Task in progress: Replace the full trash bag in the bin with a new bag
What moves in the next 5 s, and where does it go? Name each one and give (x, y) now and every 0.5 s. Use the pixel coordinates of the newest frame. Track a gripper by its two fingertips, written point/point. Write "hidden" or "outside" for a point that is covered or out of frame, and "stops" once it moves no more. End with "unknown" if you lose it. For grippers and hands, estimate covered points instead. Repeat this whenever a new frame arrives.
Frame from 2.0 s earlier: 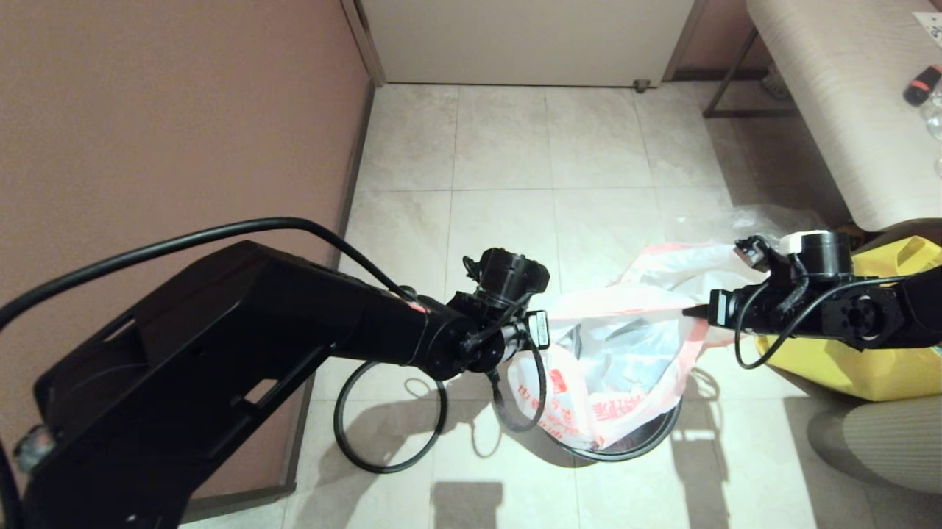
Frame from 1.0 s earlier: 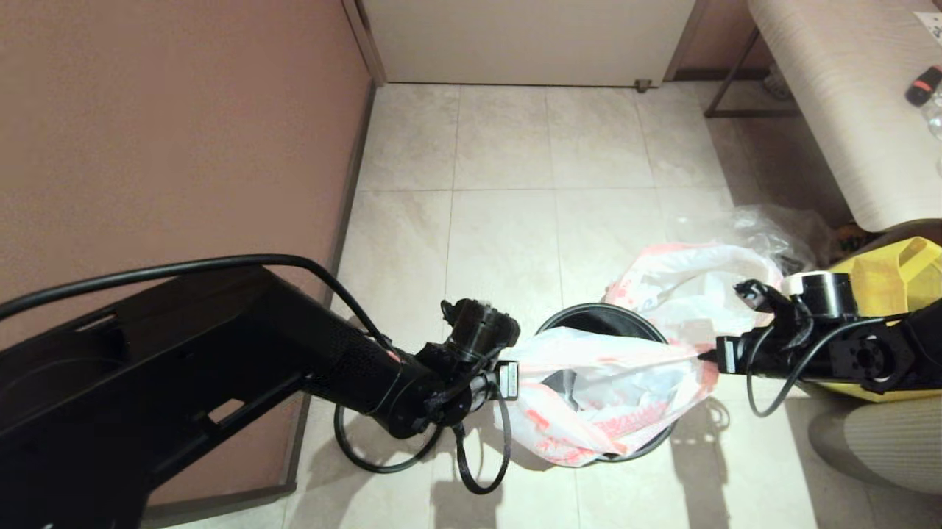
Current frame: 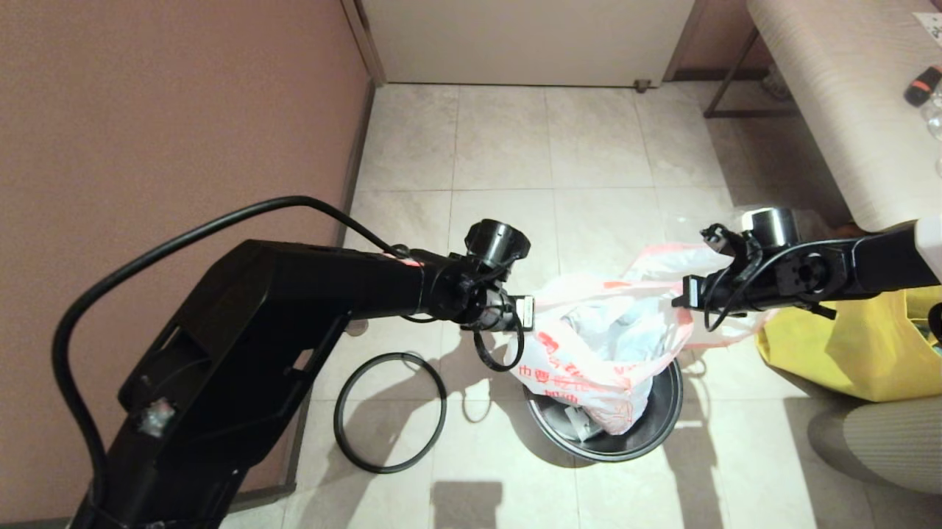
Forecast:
white plastic bag with red print: (605, 351) (598, 366) (603, 375) (605, 378) (595, 378) stops
robot's left gripper: (510, 319)/(511, 319) (489, 361)/(490, 361) (494, 396)/(509, 399) (475, 407)/(518, 414) (442, 409)/(495, 416) (489, 345)/(490, 346) (510, 312)/(511, 312) (524, 348)/(533, 351) (504, 351)/(540, 372) (532, 345)/(581, 376) (554, 356)/(610, 395)
robot's right gripper: (681, 301)/(682, 301) (679, 325)/(680, 325) (683, 340)/(684, 341) (680, 334)/(708, 338) (696, 331)/(740, 343) (730, 333)/(731, 333) (720, 370)/(721, 370) (801, 421)/(802, 422) (814, 431)/(815, 432) (826, 439)/(828, 439) (827, 442)/(828, 443)

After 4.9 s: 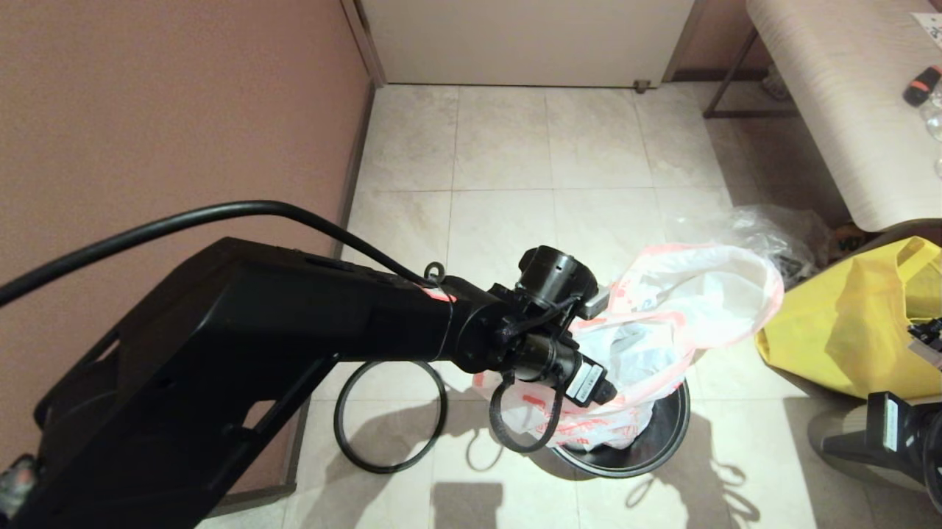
white plastic bag with red print: (592, 378) (592, 378) (590, 380) (569, 385) (548, 391) (527, 392) (524, 383) stops
black round trash bin: (606, 397) (608, 398) (607, 400) (589, 402) (572, 404) (555, 400) (555, 386) stops
robot's left gripper: (554, 354)/(610, 393) (538, 337)/(589, 367) (542, 349)/(589, 378) (549, 363)/(554, 366) (518, 384)/(524, 387) (475, 390)/(481, 390) (479, 389)/(486, 388) stops
robot's right gripper: (826, 442)/(828, 443) (840, 449)/(842, 450) (840, 450)/(841, 451) (837, 448)/(838, 449) (825, 441)/(827, 441) (753, 383)/(754, 383) (647, 315)/(648, 315) (607, 302)/(608, 302) (589, 316)/(590, 316) (573, 297)/(574, 297) (577, 286)/(578, 285)

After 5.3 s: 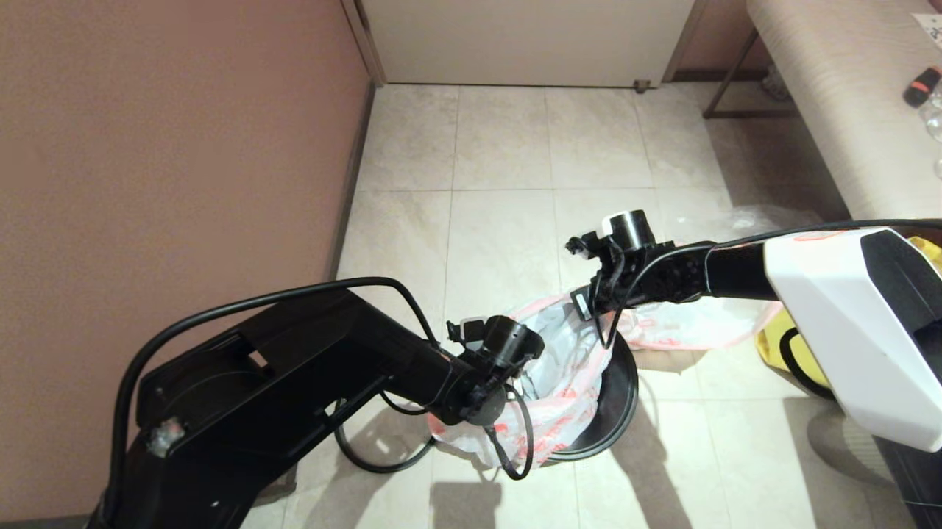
white plastic bag with red print: (527, 384) (532, 385) (537, 382) (540, 378) (542, 376) (543, 365) stops
black round trash bin: (556, 382) (556, 384) (557, 383) (558, 379) (559, 376) (554, 365) (553, 361) stops
robot's right gripper: (584, 298)/(585, 298) (601, 313)/(602, 312) (615, 313)/(616, 313) (614, 292)/(615, 291) (620, 307)/(620, 306) (642, 337)/(643, 336) (648, 326)/(649, 325) (589, 324)/(609, 326) (570, 343)/(617, 356) (555, 348)/(596, 358) (591, 376)/(592, 376)

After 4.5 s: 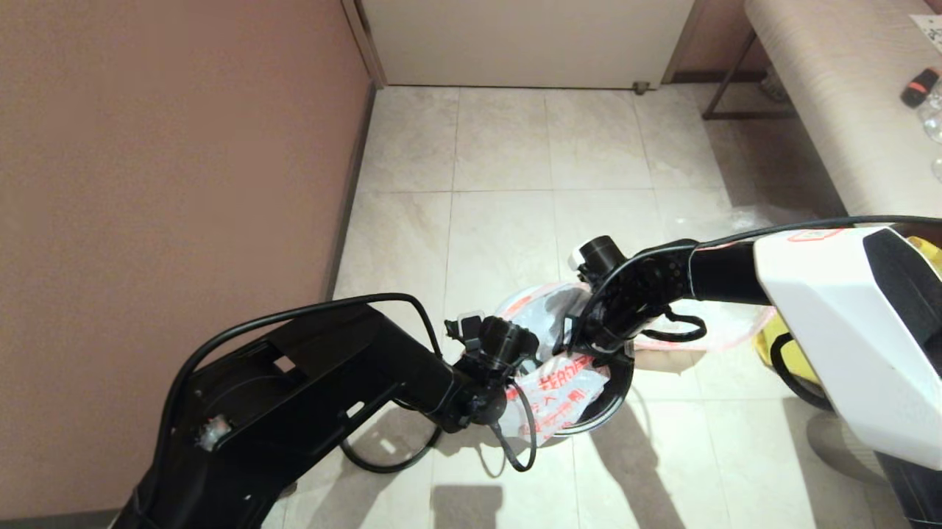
white plastic bag with red print: (542, 363) (546, 361) (553, 357) (546, 353) (540, 350) (533, 350) (526, 357) (524, 362) (522, 366) stops
black round trash bin: (553, 361) (548, 359) (545, 356) (540, 351) (535, 346) (532, 344) (524, 353) (519, 358) (515, 362) stops
robot's left gripper: (473, 370)/(479, 369) (470, 368)/(476, 366) (467, 361)/(473, 359) (468, 358)/(474, 356) (476, 361)/(483, 360) (476, 364)/(483, 362) (456, 392)/(463, 390) (457, 402)/(475, 399) (442, 400)/(486, 391) (439, 399)/(496, 389) (439, 396)/(507, 385)
robot's right gripper: (556, 350)/(594, 359) (593, 378)/(594, 378) (624, 425)/(626, 425) (617, 448)/(618, 448) (614, 386)/(615, 387) (621, 356)/(623, 356) (617, 370)/(618, 370) (615, 382)/(636, 385) (617, 358)/(664, 369) (629, 338)/(646, 345) (624, 341)/(625, 342)

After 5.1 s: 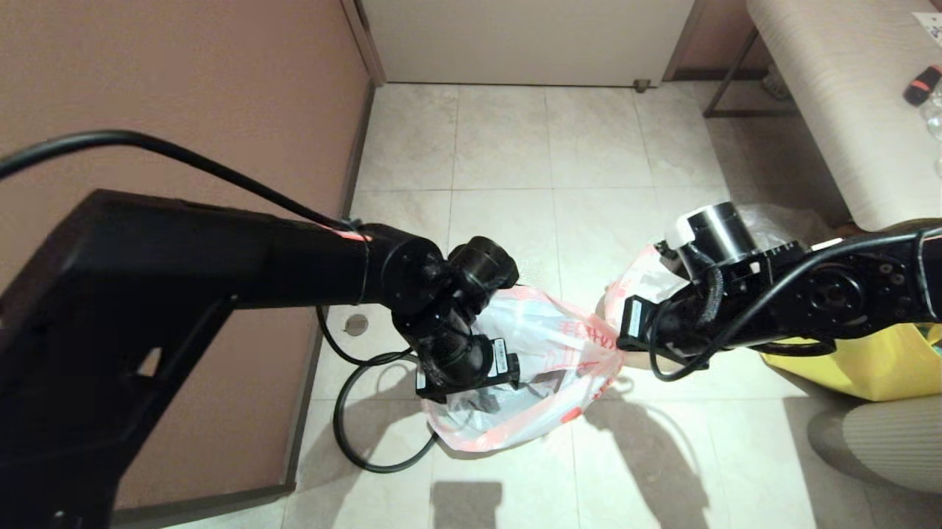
robot's left gripper: (443, 397)/(513, 387) (509, 440)/(610, 426) (522, 440)/(637, 429) (526, 443)/(645, 432) (478, 400)/(578, 382) (431, 374)/(509, 359) (450, 396)/(491, 390) (458, 381)/(459, 381) (443, 392)/(444, 392) (442, 401)/(443, 400) (437, 423)/(438, 423)
robot's right gripper: (623, 342)/(624, 343) (602, 376)/(603, 376) (581, 384)/(582, 384) (566, 347)/(567, 347) (577, 351)/(578, 351) (581, 348)/(582, 348) (581, 352)/(582, 352) (574, 333)/(576, 333) (578, 365)/(580, 365) (575, 377)/(577, 377) (586, 402)/(588, 402)

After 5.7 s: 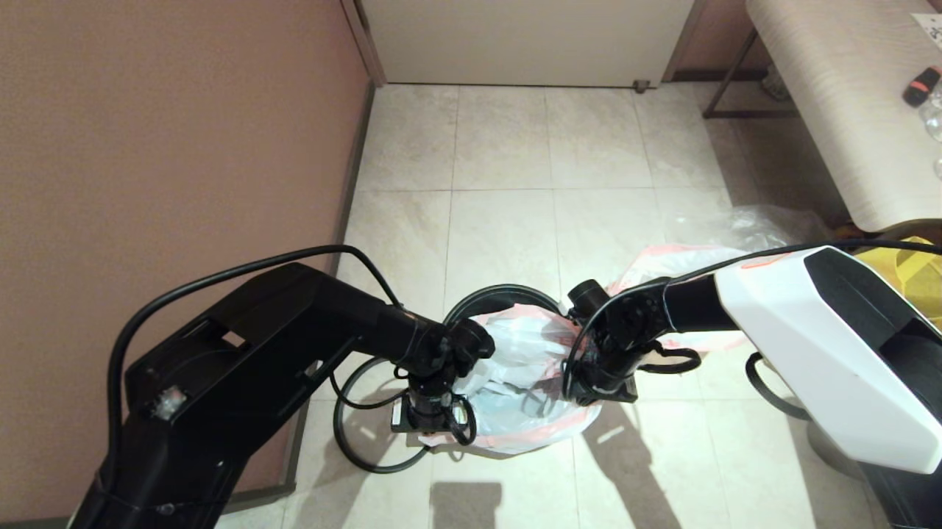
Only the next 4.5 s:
white plastic bag with red print: (511, 381) (512, 360) (512, 348) (512, 350) (512, 357) (512, 364) (513, 369) (517, 367) stops
black round trash bin: (508, 366) (505, 350) (508, 347) (508, 348) (507, 352) (507, 356) (507, 359) (511, 361) stops
robot's left gripper: (428, 429)/(429, 429) (434, 400)/(434, 400) (422, 372)/(423, 371) (417, 380)/(418, 380) (416, 405)/(417, 405) (417, 404)/(417, 404) (419, 386)/(420, 386) (431, 367)/(432, 367) (430, 357)/(431, 357) (431, 355)/(432, 355)
robot's right gripper: (582, 399)/(583, 399) (580, 369)/(581, 369) (592, 338)/(593, 338) (596, 329)/(597, 329) (601, 360)/(602, 361) (591, 357)/(591, 357) (601, 335)/(602, 336) (610, 317)/(611, 317) (592, 310)/(593, 311) (559, 319)/(561, 319)

